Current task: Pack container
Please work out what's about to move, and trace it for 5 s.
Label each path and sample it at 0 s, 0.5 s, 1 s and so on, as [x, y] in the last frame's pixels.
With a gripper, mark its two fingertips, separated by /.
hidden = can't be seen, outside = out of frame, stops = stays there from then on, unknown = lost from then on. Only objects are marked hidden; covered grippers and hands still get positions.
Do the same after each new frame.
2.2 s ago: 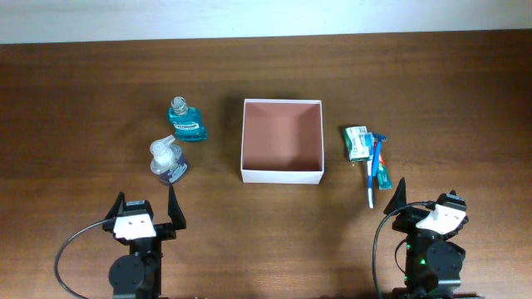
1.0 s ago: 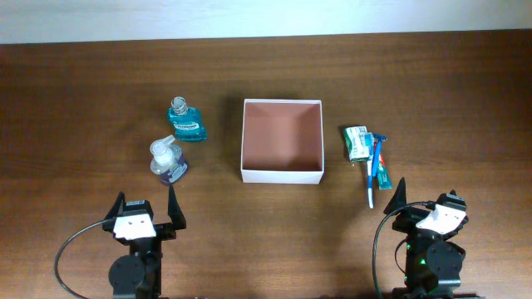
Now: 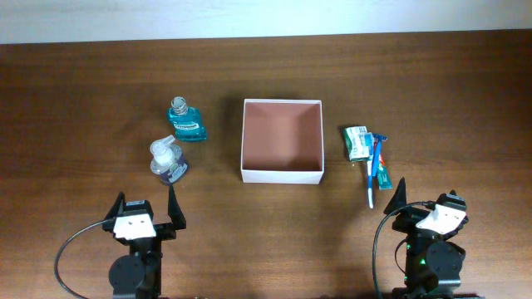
clear pump soap bottle: [169, 161] [169, 161] [169, 161] [169, 161] [169, 161] [169, 161] [169, 161] [169, 161] [167, 148] [200, 148] [243, 153]
robot's left gripper: [125, 194]/[171, 188] [164, 179]/[208, 197] [166, 181]/[210, 200] [143, 155]/[193, 172] [124, 164]/[175, 170] [143, 154]/[186, 157] [151, 147]/[184, 151] [161, 151]/[173, 152] [155, 145]/[169, 146] [184, 136]/[197, 140] [238, 125]/[248, 136]

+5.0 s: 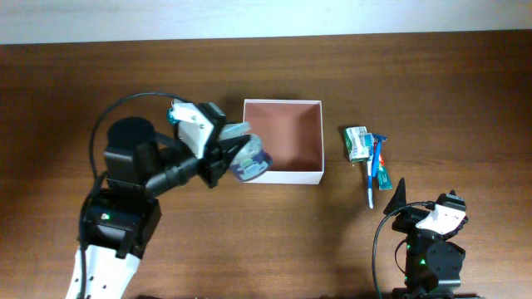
clear pump soap bottle: [243, 153] [253, 139] [256, 125] [255, 123] [255, 122] [260, 123] [262, 124] [259, 123] [254, 121] stops
robot's left gripper: [238, 125]/[248, 136] [269, 102]/[276, 109] [268, 87]/[277, 94] [267, 81]/[276, 87] [256, 81]/[263, 84] [254, 85]/[268, 89] [255, 83]/[274, 90] [260, 84]/[269, 88] [259, 87]/[269, 92] [253, 82]/[276, 94] [242, 64]/[280, 83]

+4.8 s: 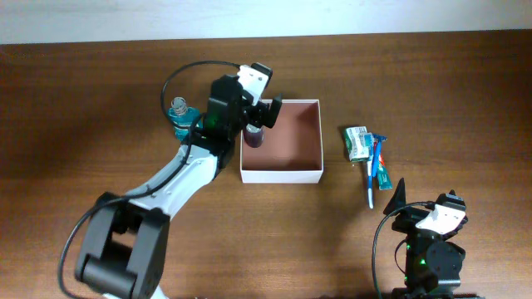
teal mouthwash bottle: [186, 122] [186, 122] [186, 122] [186, 122] [186, 122] [186, 122] [186, 122] [186, 122] [186, 123] [185, 124] [200, 117]
robot's left gripper: [247, 76]/[282, 94] [211, 71]/[255, 87] [151, 93]/[196, 87] [167, 105]/[206, 101] [168, 107]/[198, 104] [172, 105]/[196, 103] [174, 104]/[198, 103] [168, 104]/[192, 103] [174, 106]/[189, 105] [175, 105]/[187, 105] [176, 93]/[190, 93]

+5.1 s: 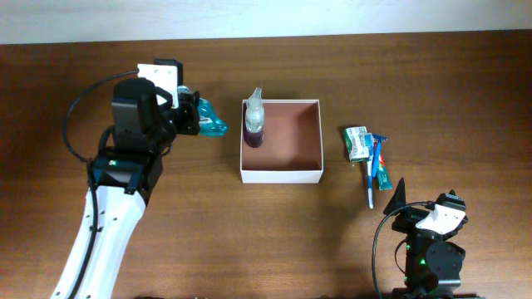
teal mouthwash bottle: [204, 115] [247, 130] [255, 143] [256, 145] [255, 151] [257, 148] [262, 144] [260, 148] stops
robot's left gripper: [183, 93]/[197, 94] [230, 104]/[242, 108] [252, 115]/[263, 123] [256, 120]/[265, 130] [257, 128]/[266, 138] [257, 129]/[265, 138] [250, 118]/[262, 122] [253, 128]/[265, 129] [248, 126]/[261, 127] [244, 125]/[267, 127] [243, 123]/[269, 126]

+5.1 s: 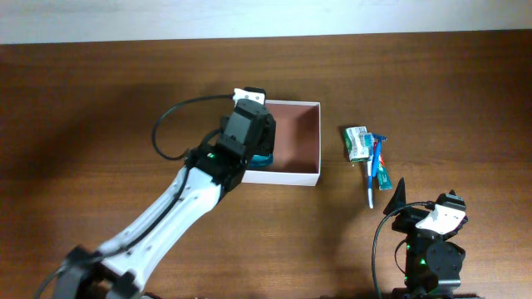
robot's left gripper: [241, 119]/[269, 123] [195, 107]/[227, 107] [143, 113]/[188, 105] stops
robot's right gripper: [402, 180]/[446, 191] [402, 180]/[446, 191] [402, 180]/[446, 191] [397, 177]/[441, 184] [361, 189]/[400, 182] [370, 164]/[412, 163] [362, 166]/[391, 164] [367, 144]/[390, 141] [358, 150]/[376, 147] [362, 147]/[381, 144] [364, 180]/[382, 180]

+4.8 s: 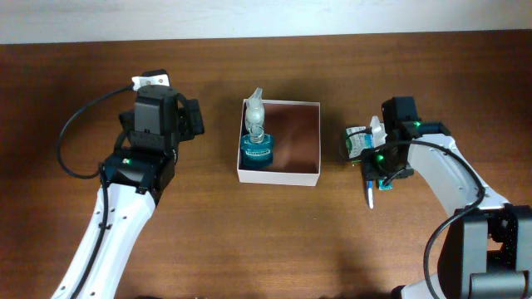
blue and white toothbrush: [369, 169] [369, 169] [367, 169] [364, 169] [362, 172] [339, 134] [307, 123] [297, 137] [292, 148] [287, 148] [283, 149]
robot's right gripper: [364, 173]/[382, 173] [359, 190]/[376, 190] [359, 183]/[370, 183] [358, 184]/[366, 183] [363, 186]/[364, 186] [345, 143]/[345, 143] [299, 138]/[300, 138] [299, 135]/[300, 135] [298, 142]/[301, 142] [334, 140]/[374, 139] [379, 152]/[420, 161]

